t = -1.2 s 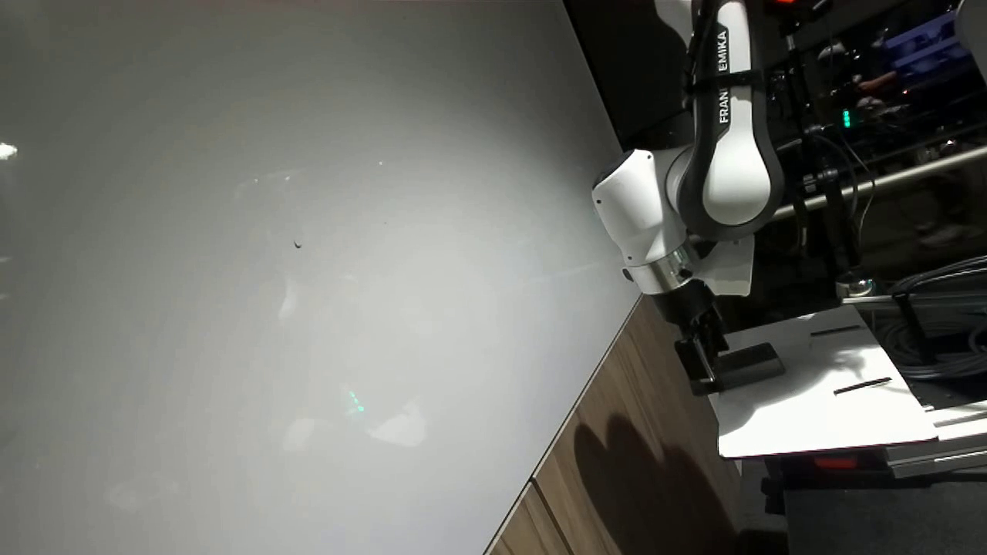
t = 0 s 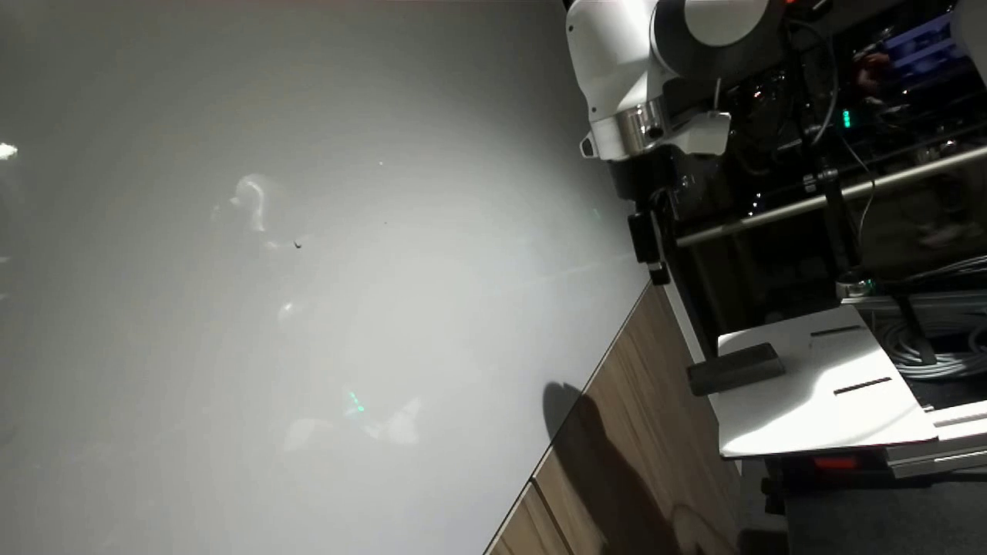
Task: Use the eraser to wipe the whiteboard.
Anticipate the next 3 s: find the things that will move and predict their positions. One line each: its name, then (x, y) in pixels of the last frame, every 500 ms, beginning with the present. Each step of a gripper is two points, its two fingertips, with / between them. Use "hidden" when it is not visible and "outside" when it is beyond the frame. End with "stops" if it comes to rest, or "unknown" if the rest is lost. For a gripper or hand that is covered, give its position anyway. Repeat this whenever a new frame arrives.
gripper: (670, 254)/(662, 283) (665, 237)/(657, 263) stops

